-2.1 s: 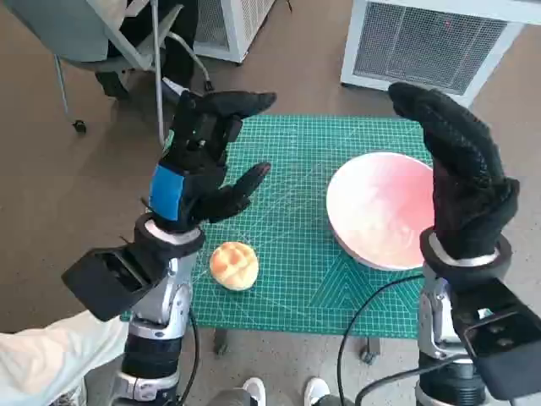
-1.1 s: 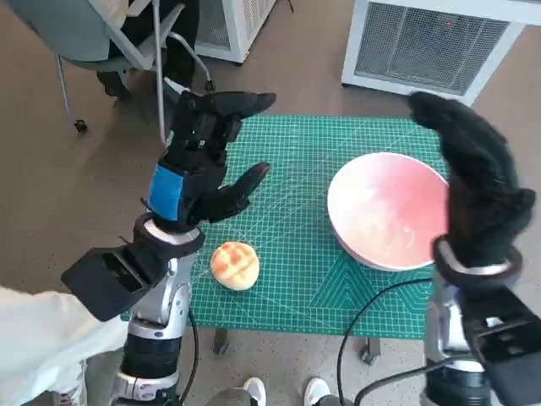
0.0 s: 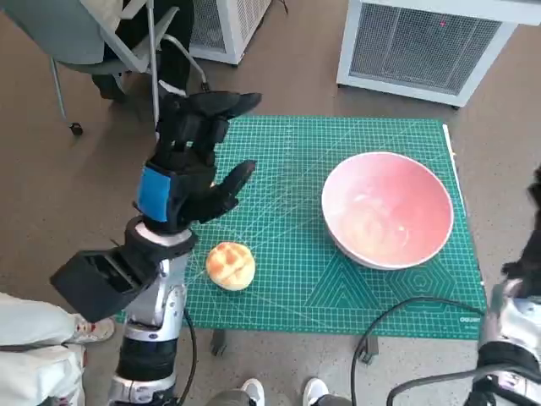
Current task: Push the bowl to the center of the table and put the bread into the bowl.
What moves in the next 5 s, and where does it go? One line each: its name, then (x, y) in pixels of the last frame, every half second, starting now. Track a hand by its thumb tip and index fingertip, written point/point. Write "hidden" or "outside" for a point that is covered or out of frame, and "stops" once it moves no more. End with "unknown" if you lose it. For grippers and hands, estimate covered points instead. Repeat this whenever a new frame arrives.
pink bowl: (390, 211) (381, 206) (371, 201) (354, 200) (332, 201) (327, 201) stops
left robot hand: (253, 163)/(259, 97) (244, 164)/(249, 99) (234, 164)/(240, 100) (221, 163)/(225, 100) (204, 161)/(206, 99) (191, 169)/(201, 107) (179, 179)/(200, 117) (181, 195)/(209, 137) (184, 205)/(213, 150) (189, 214)/(213, 161) (195, 218)/(214, 166)
right robot hand: outside outside (463, 167)/(431, 160) (449, 159)/(417, 153) (426, 146)/(394, 141) (428, 138)/(393, 106) (438, 132)/(399, 64) (439, 153)/(390, 81) (440, 160)/(386, 91) stops

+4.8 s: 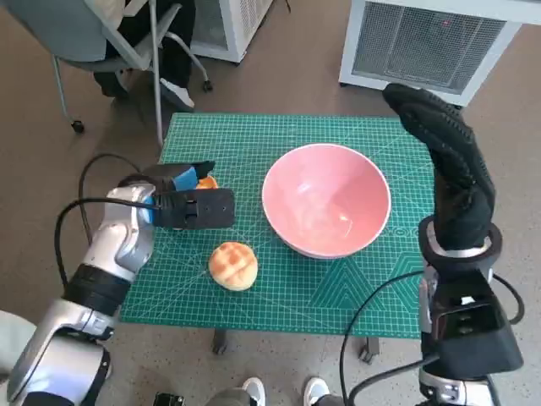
oblong bread roll: (190, 200) (190, 200) (189, 201) (189, 193) (211, 152) (251, 126) (286, 166) (316, 202) (331, 190) (326, 216) (328, 216)
left robot hand: (193, 218)/(214, 165) (197, 218)/(214, 168) (199, 216)/(215, 173) (201, 203)/(216, 170) (225, 167)/(242, 128) (264, 150)/(287, 101) (292, 190)/(326, 149) (313, 226)/(358, 191) (295, 220)/(356, 167) (243, 222)/(294, 167) (215, 253)/(263, 204)
right robot hand: (439, 159)/(387, 90) (437, 160)/(385, 91) (436, 161)/(384, 92) (437, 163)/(388, 95) (439, 165)/(391, 98) (440, 167)/(391, 100) (441, 171)/(391, 104) (442, 176)/(393, 109) (444, 180)/(396, 113) (445, 184)/(398, 119) (445, 184)/(396, 119)

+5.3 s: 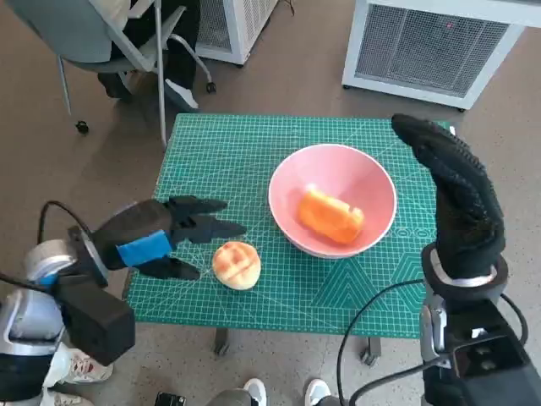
oblong bread roll: (330, 216) (334, 203) stops
round bread bun: (233, 266) (233, 266) (233, 266) (225, 248) (216, 230) (251, 203) (303, 180) (306, 197) (316, 215) (325, 229) (325, 229)
left robot hand: (198, 275)/(244, 230) (210, 292)/(254, 250) (230, 292)/(270, 255) (222, 272)/(257, 241) (214, 253)/(244, 227) (249, 228)/(280, 201) (298, 206)/(337, 175) (297, 214)/(351, 175) (299, 215)/(357, 166) (301, 207)/(355, 142) (303, 174)/(317, 72)
right robot hand: (445, 184)/(395, 119) (445, 184)/(395, 119) (445, 184)/(394, 118) (445, 184)/(393, 119) (445, 184)/(393, 119) (443, 182)/(391, 117) (442, 179)/(391, 114) (446, 181)/(396, 114) (448, 183)/(399, 116) (450, 184)/(404, 117) (454, 179)/(410, 111)

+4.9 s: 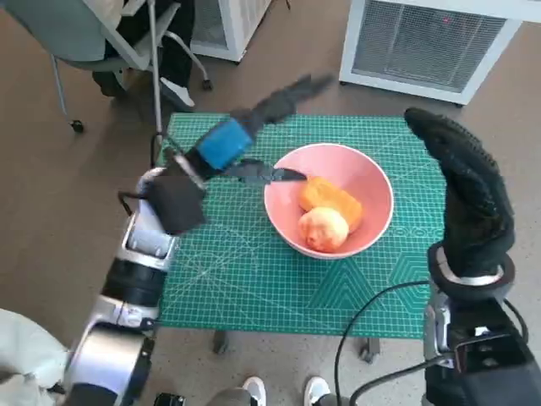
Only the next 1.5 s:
left robot hand: (305, 178)/(330, 79) (284, 168)/(273, 67) (260, 176)/(245, 83) (257, 180)/(243, 85)
right robot hand: (453, 181)/(408, 113) (456, 171)/(414, 102) (456, 165)/(415, 93) (455, 163)/(413, 90)

